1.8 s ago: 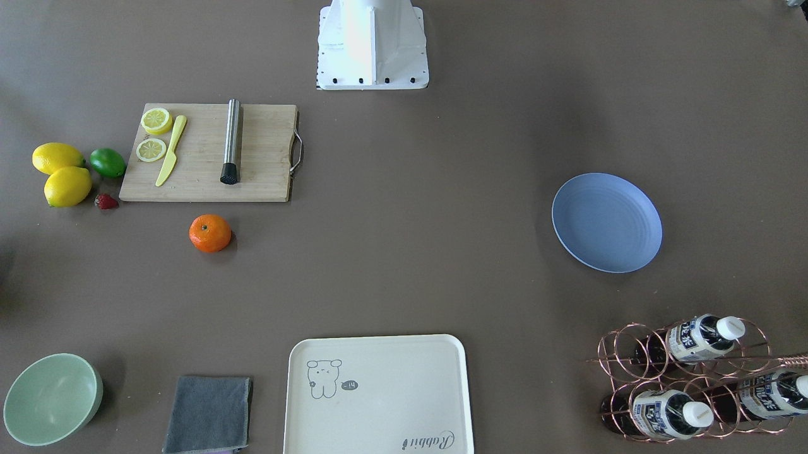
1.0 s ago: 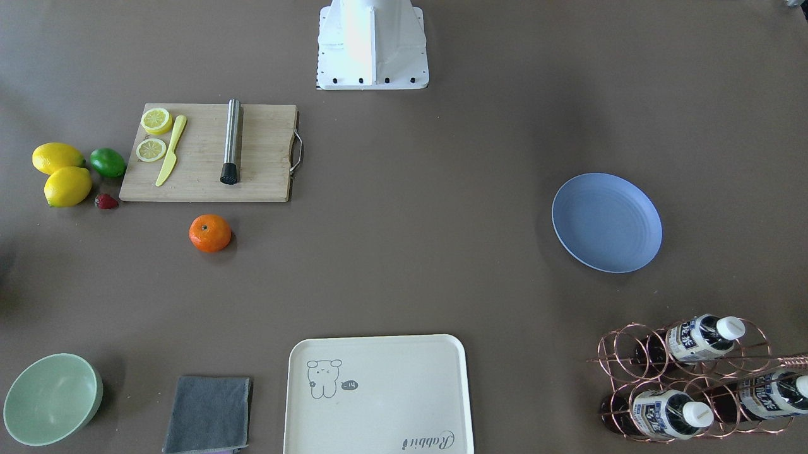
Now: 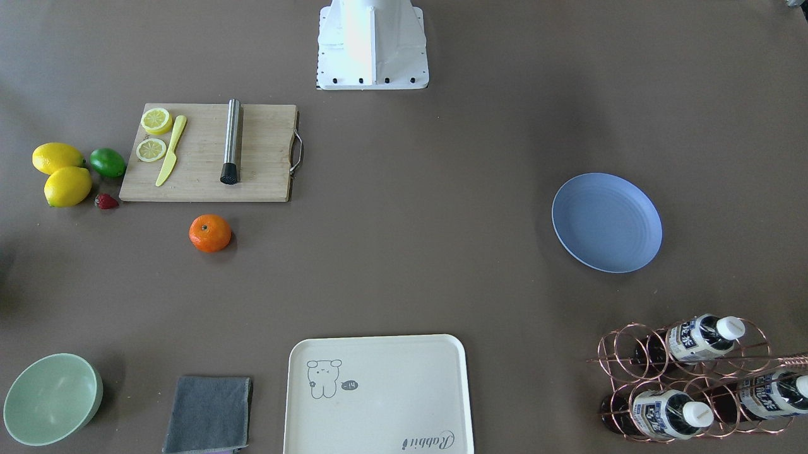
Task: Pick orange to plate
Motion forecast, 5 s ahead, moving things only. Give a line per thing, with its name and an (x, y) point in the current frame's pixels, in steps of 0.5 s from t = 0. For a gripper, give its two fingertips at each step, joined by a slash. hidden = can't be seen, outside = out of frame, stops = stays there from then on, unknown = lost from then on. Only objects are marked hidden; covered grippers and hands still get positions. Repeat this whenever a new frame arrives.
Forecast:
blue plate: (606, 222) (606, 222) (606, 222) (606, 222) (606, 222) (606, 222) (606, 222) (597, 223) (578, 221) (526, 212) (474, 203)
left gripper: outside outside outside outside outside (21, 232)/(0, 236) (32, 237)/(0, 239) (36, 238)/(0, 241) (48, 239)/(9, 242) (92, 238)/(48, 241) (137, 237)/(87, 240)
right gripper: outside outside (798, 175)/(807, 185) (753, 188)/(772, 198) (695, 205)/(725, 214) (638, 222)/(678, 230) (627, 223)/(665, 231) (631, 226)/(651, 230) (624, 226)/(629, 227) (576, 214)/(582, 215) (529, 203)/(534, 204)

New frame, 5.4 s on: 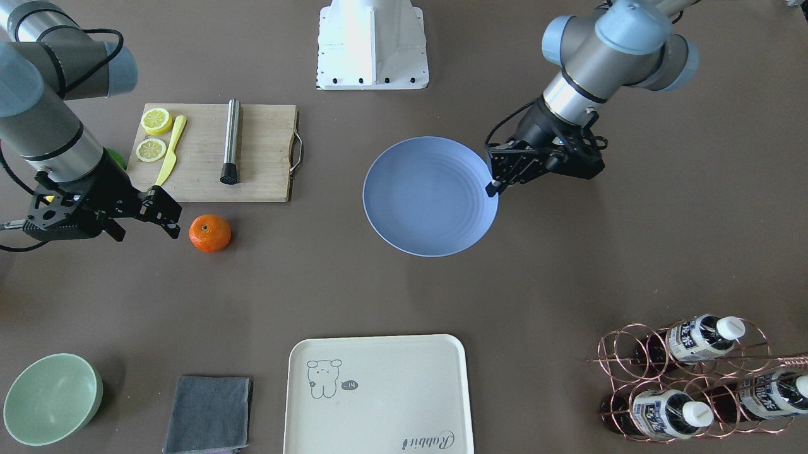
blue plate: (431, 195) (402, 188) (374, 180) (360, 177) stops
orange: (210, 233) (210, 233) (210, 233) (210, 233) (211, 233) (212, 233) (218, 228) (267, 203) (321, 177) (346, 171) (356, 177)
left gripper: (174, 236)/(120, 240) (194, 234)/(142, 237) (215, 232)/(164, 235) (227, 232)/(179, 235) (232, 235)/(187, 237) (236, 237)/(194, 240) (240, 231)/(199, 233) (288, 207)/(247, 208) (342, 180)/(301, 181) (366, 175)/(327, 175) (375, 180)/(337, 180)
right gripper: (489, 193)/(494, 194) (456, 185)/(461, 186) (424, 177)/(428, 178) (406, 174)/(418, 176) (402, 175)/(430, 179) (398, 177)/(442, 182) (407, 179)/(452, 187) (461, 197)/(510, 207) (520, 218)/(574, 228) (568, 223)/(623, 233) (609, 222)/(664, 232)

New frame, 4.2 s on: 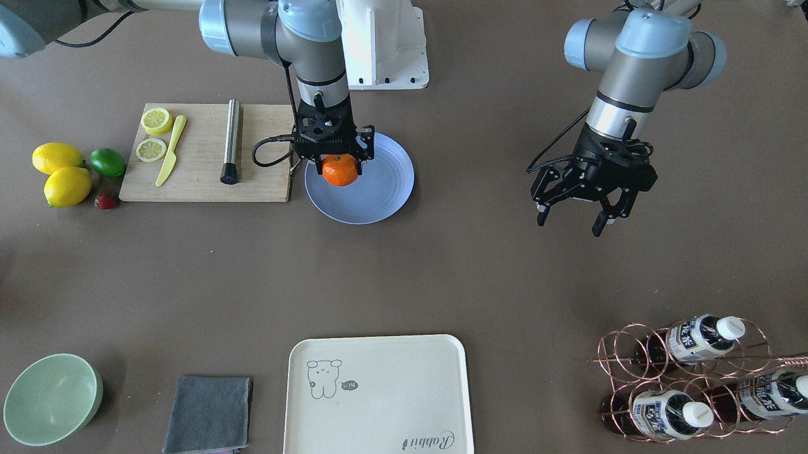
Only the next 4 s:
orange: (340, 168) (349, 173) (359, 179) stops
left gripper: (360, 172)/(319, 172) (369, 177)/(330, 177) (378, 182)/(341, 182) (345, 169)/(299, 168) (300, 151)/(242, 148) outside outside outside outside
right gripper: (540, 224)/(596, 235) (582, 223)/(637, 233) (623, 221)/(678, 231) (651, 212)/(704, 222) (674, 200)/(727, 211) outside outside outside outside

